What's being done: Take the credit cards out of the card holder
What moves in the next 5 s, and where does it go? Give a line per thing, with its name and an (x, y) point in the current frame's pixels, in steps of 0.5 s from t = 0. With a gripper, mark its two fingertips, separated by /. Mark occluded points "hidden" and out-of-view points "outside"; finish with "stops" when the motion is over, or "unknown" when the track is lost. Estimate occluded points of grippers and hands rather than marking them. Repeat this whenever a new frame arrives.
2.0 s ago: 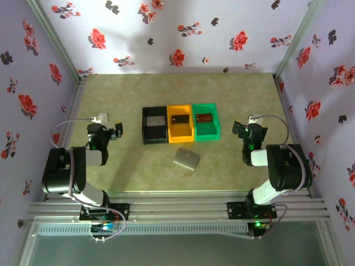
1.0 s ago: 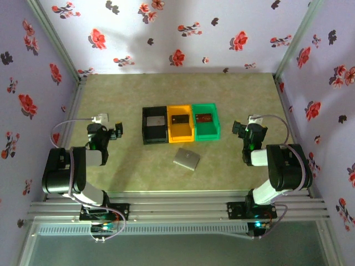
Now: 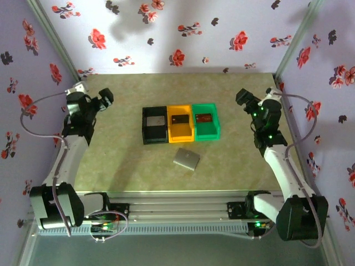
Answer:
robot's left gripper: (88, 100)/(105, 90) (133, 124)/(150, 118) (139, 150)/(157, 145) (138, 158)/(156, 152) (138, 158)/(155, 152) (139, 159)/(156, 153) (141, 159)/(159, 154) (145, 159)/(164, 155) (149, 157)/(168, 153) (149, 151)/(168, 149) (147, 149)/(167, 147)
robot's right gripper: (244, 91)/(260, 100) (214, 124)/(232, 128) (193, 153)/(209, 152) (185, 155)/(196, 152) (183, 157)/(191, 155) (184, 157)/(190, 155) (185, 156)/(190, 156) (187, 155)/(187, 155) (188, 158)/(189, 158) stops

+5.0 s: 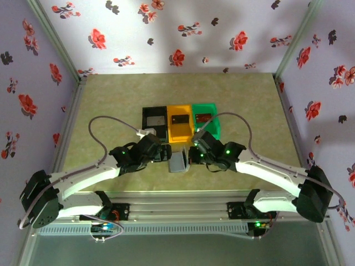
robot's left gripper: (147, 149)/(167, 147) (147, 149)/(167, 148) (152, 152)/(172, 150) (151, 156)/(171, 154) (152, 160)/(169, 159) (154, 165)/(171, 163) (155, 167)/(171, 164) stops
robot's right gripper: (190, 155)/(190, 155) (194, 160)/(194, 160) (199, 163)/(202, 164) (196, 157)/(201, 158) (182, 157)/(186, 159) (180, 157)/(183, 159) (180, 158)/(183, 160) (181, 159)/(184, 161) (184, 161)/(187, 162) (183, 160)/(184, 161) (183, 159)/(184, 160)

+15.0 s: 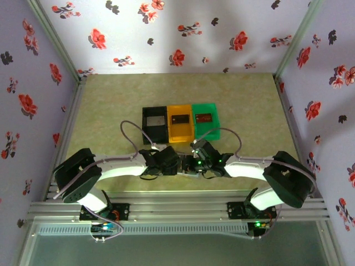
black credit card: (183, 164) (183, 165) (184, 165) (184, 165) (184, 165) (185, 165) (185, 165) (185, 164) (186, 164) (187, 164) (190, 164)
robot's right gripper: (181, 166)/(182, 167) (181, 167)/(182, 167) (181, 167)/(182, 167) (182, 167)/(182, 167) (183, 167)/(184, 167) (184, 167)/(184, 168) (184, 167)/(184, 168) (186, 167)/(186, 167) (188, 167)/(188, 167) (190, 167)/(190, 167) (193, 167)/(193, 167)

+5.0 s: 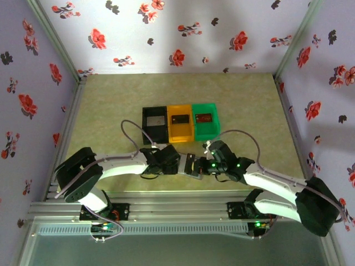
black credit card: (190, 164) (190, 163) (183, 160) (180, 159) (179, 158) (178, 156) (177, 144) (178, 140) (179, 140) (179, 139) (184, 140)
robot's left gripper: (155, 167)/(174, 166) (159, 163)/(177, 159) (160, 158)/(175, 156) (174, 157)/(181, 156) (180, 154)/(181, 153) (179, 151)/(179, 151) (174, 136)/(174, 136) (176, 133)/(177, 133) (178, 134)/(178, 134) (177, 134)/(177, 133) (165, 139)/(168, 136)
robot's right gripper: (193, 167)/(193, 167) (195, 167)/(196, 167) (189, 164)/(189, 164) (186, 164)/(186, 164) (186, 163)/(186, 163) (186, 161)/(189, 161) (188, 151)/(193, 151) (184, 147)/(187, 147) (182, 142)/(183, 142) (183, 142)/(183, 142) (188, 142)/(189, 142)

